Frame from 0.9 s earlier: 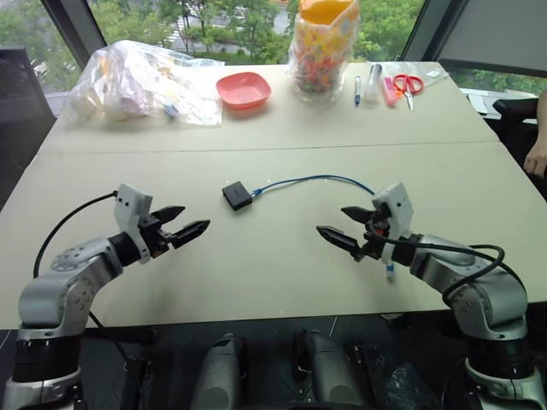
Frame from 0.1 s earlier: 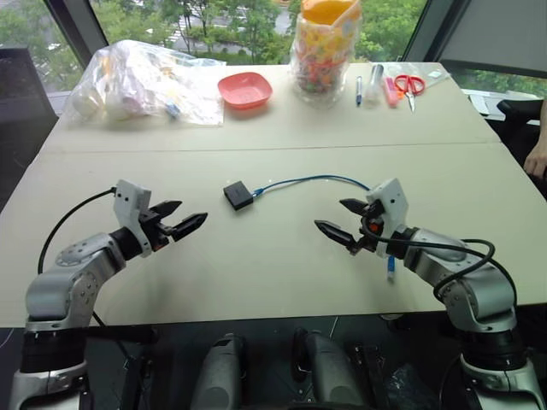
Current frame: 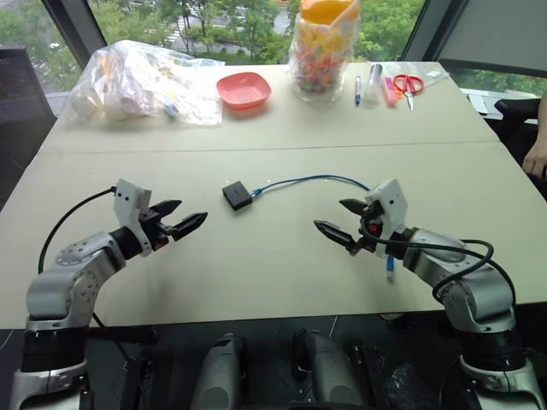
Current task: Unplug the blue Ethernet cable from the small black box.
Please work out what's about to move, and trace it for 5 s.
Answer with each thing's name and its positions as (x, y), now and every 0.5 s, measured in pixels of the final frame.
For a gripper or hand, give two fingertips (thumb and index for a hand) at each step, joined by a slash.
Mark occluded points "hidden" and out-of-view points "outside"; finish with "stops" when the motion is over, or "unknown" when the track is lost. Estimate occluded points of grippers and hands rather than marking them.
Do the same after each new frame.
small black box: (238, 196) (238, 196) (231, 196) (250, 157) (253, 147) (255, 137) (259, 134) (263, 129) (268, 124) (268, 123) (264, 126)
blue Ethernet cable: (352, 185) (352, 185) (346, 189) (356, 182) (357, 183) (359, 183) (365, 180) (375, 173) (384, 166) (389, 161) (406, 164)
left gripper: (182, 201)/(208, 213) (174, 202)/(192, 222) (169, 220)/(195, 237) (157, 178)/(180, 189) (202, 156)/(215, 164) (246, 134)/(250, 139) (258, 128)/(261, 131) (261, 123)/(264, 123) (265, 118)/(268, 116) (266, 117)/(269, 114) (261, 120)/(265, 118)
right gripper: (338, 201)/(313, 221) (296, 181)/(278, 207) (253, 190)/(247, 206) (270, 165)/(269, 168) (274, 154)/(273, 159) (278, 144)/(276, 150) (284, 131)/(280, 147) (286, 126)/(284, 138) (288, 120)/(287, 129) (287, 122)/(288, 129) (300, 122)/(301, 128)
human hand: (529, 169)/(524, 171) (525, 167)/(521, 169) outside outside outside (512, 94)/(494, 91) (490, 121)/(475, 115) (494, 124)/(481, 117) (498, 127)/(487, 118) stops

